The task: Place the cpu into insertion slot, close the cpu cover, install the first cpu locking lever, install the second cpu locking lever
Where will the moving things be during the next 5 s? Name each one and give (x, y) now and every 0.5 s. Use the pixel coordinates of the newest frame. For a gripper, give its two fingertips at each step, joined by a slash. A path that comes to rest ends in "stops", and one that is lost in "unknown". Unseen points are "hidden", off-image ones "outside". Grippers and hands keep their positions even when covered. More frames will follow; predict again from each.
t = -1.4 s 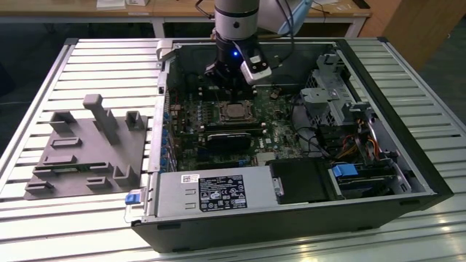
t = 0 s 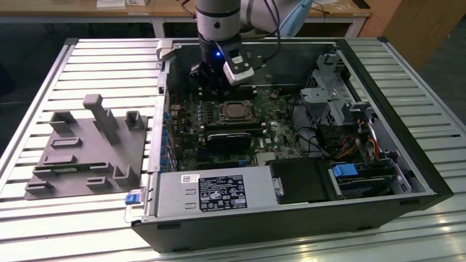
gripper: (222, 104)/(222, 104) (218, 104)/(218, 104) (214, 102)/(214, 102) (211, 101)/(211, 101) (209, 98)/(209, 98) (208, 95)/(208, 95) (207, 93)/(207, 93) (207, 93)/(207, 93) (210, 93)/(210, 93) (215, 93)/(215, 93) (220, 92)/(220, 92)

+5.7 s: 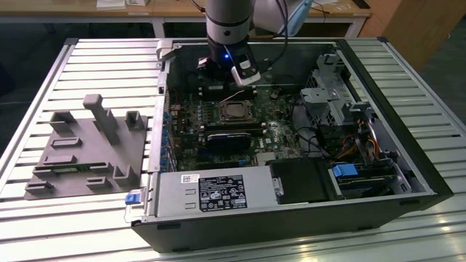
gripper: (227, 92)/(227, 92) (229, 92)/(229, 92) (231, 93)/(231, 93) (233, 94)/(233, 94) (236, 94)/(236, 94) stops

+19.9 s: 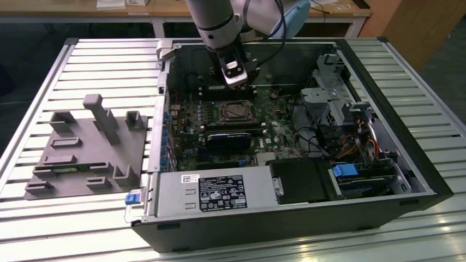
gripper: (241, 97)/(241, 97) (241, 97)/(241, 97) (241, 97)/(241, 97) (240, 99)/(240, 99) (238, 100)/(238, 100) (235, 101)/(235, 101) (235, 101)/(235, 101) (235, 101)/(235, 101) (236, 104)/(236, 104) (237, 110)/(237, 110) (237, 112)/(237, 112)

